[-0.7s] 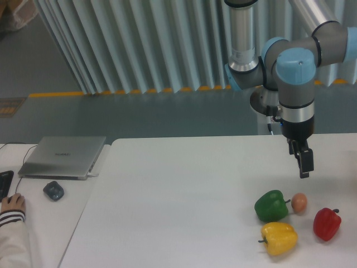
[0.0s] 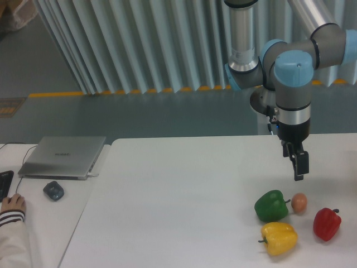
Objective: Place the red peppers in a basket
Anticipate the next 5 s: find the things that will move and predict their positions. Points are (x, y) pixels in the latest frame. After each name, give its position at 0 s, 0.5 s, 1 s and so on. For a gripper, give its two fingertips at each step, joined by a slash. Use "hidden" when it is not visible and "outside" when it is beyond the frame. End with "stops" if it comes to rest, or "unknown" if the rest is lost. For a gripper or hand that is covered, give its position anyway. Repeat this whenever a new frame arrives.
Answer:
gripper: (297, 179)/(286, 157) (290, 184)/(277, 164) (299, 186)/(277, 169) (334, 195)/(304, 182) (348, 204)/(315, 193) (346, 216)/(313, 204) (344, 225)/(312, 212) (347, 228)/(315, 215) (345, 231)/(315, 217) (338, 226)/(324, 220) (334, 213)/(320, 206)

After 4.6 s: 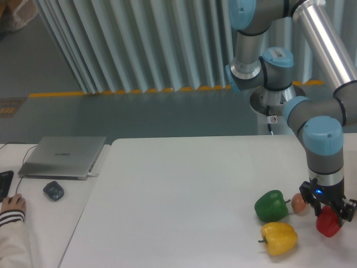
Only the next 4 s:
gripper: (338, 222)/(323, 215) (337, 206)/(323, 198) outside/(349, 178) outside outside outside outside outside outside

